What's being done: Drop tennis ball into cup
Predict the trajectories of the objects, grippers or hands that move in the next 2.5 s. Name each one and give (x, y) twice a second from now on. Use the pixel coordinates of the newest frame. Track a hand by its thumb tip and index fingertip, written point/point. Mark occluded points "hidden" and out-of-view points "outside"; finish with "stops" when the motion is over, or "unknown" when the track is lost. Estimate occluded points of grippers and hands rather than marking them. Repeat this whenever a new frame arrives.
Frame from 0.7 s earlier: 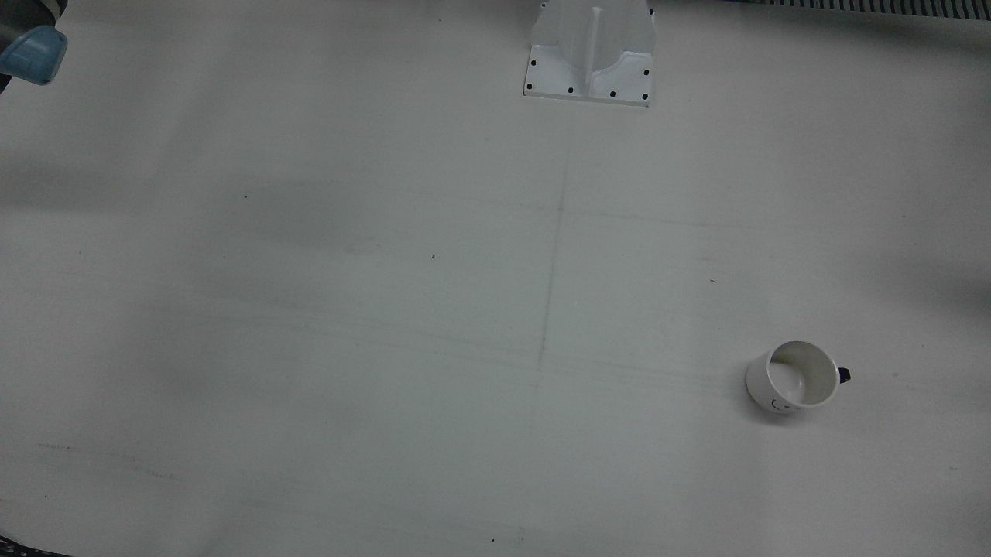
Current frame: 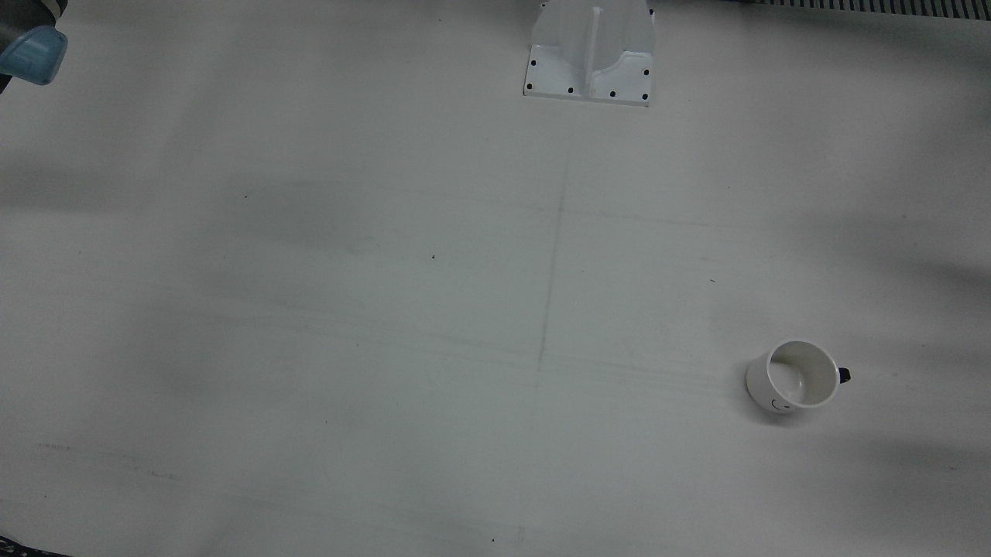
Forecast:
yellow-green tennis ball: hidden hidden (948, 317) (890, 339) (832, 361) (799, 373)
white five-fingered robot hand: outside outside (883, 285)/(890, 310) (875, 283)/(892, 356) (866, 281)/(894, 403) (861, 280)/(895, 429)

